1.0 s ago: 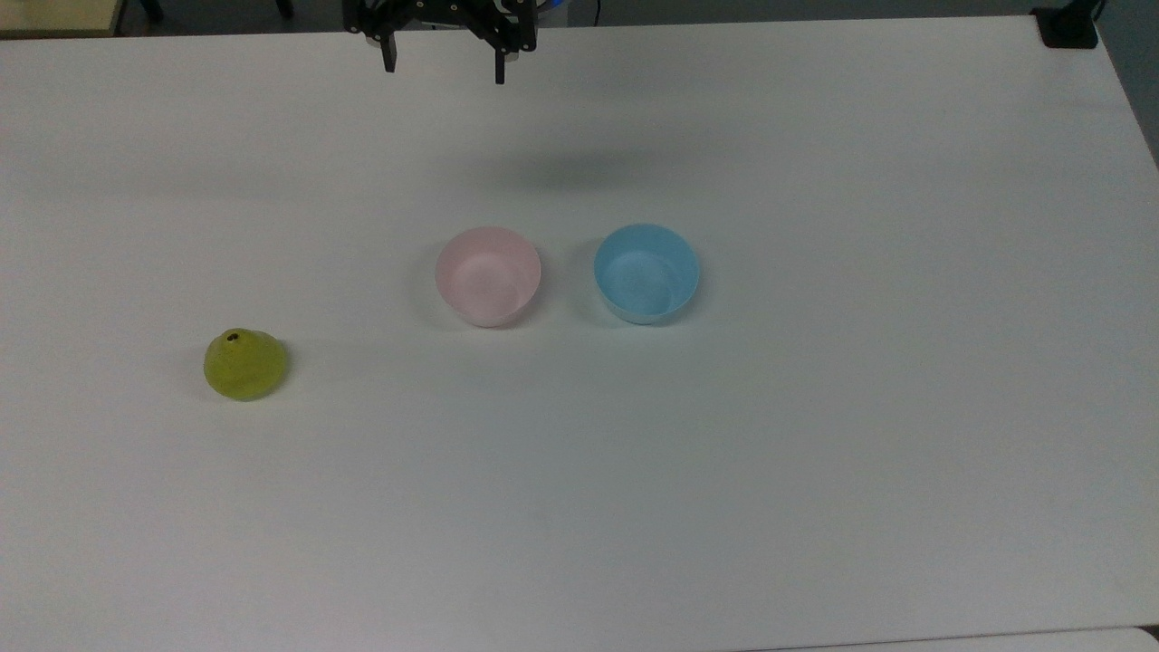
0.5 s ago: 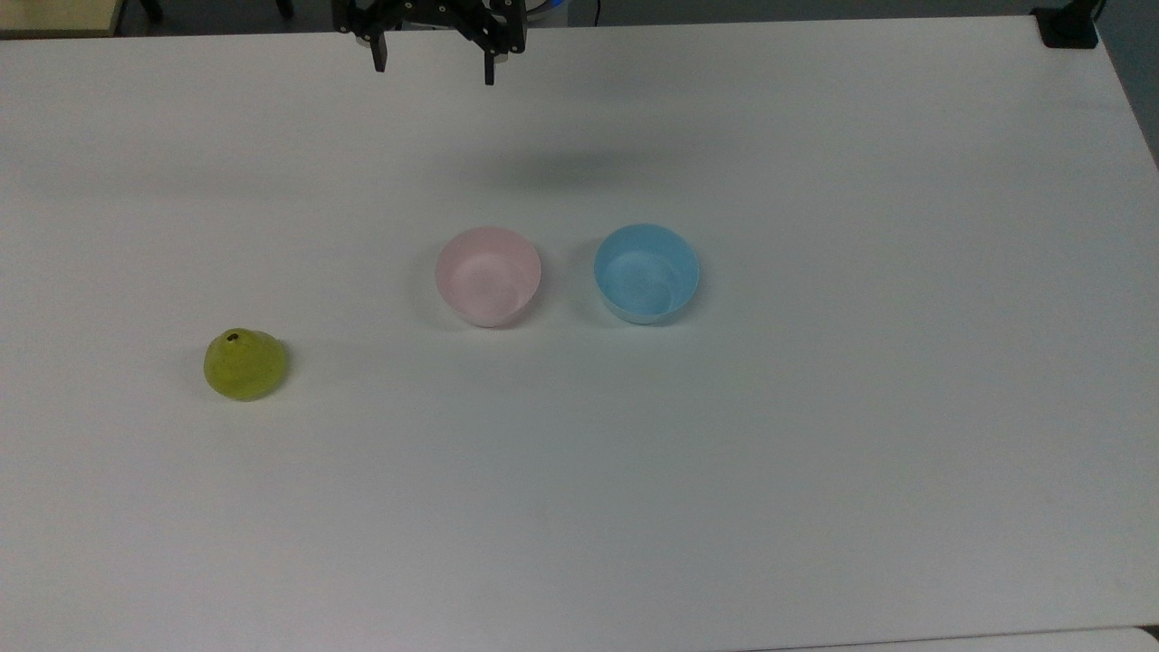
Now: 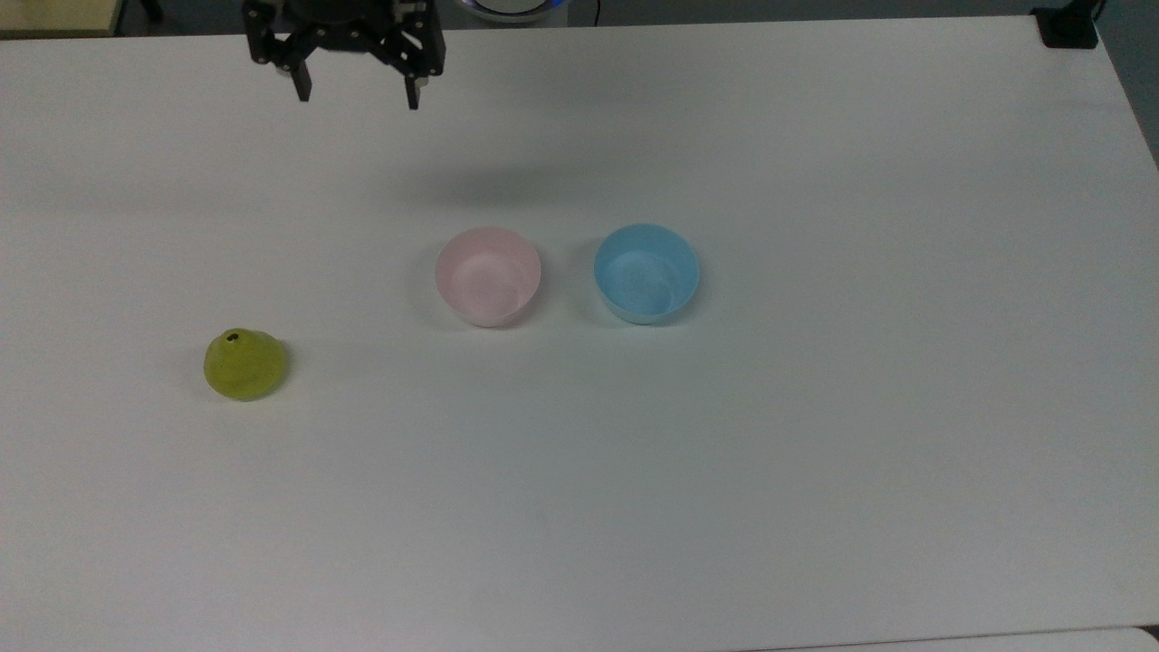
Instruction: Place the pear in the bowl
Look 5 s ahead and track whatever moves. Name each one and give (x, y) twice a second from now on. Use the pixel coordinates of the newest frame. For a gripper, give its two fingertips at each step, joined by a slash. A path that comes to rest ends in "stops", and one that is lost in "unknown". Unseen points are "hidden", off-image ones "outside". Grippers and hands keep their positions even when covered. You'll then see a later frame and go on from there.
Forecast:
green pear: (246, 364) (246, 364) (246, 364) (246, 364) (248, 355) (272, 306) (359, 255) (456, 260) (484, 277) stops
gripper: (308, 97)/(406, 104) (225, 199)/(317, 212) (192, 291)/(276, 308) (198, 348)/(279, 364) (207, 356)/(266, 367) (203, 314)/(265, 324) (319, 249)/(383, 252) (424, 253)/(487, 255) (456, 272)/(515, 273) (449, 273)/(524, 275) (433, 177)/(522, 187)

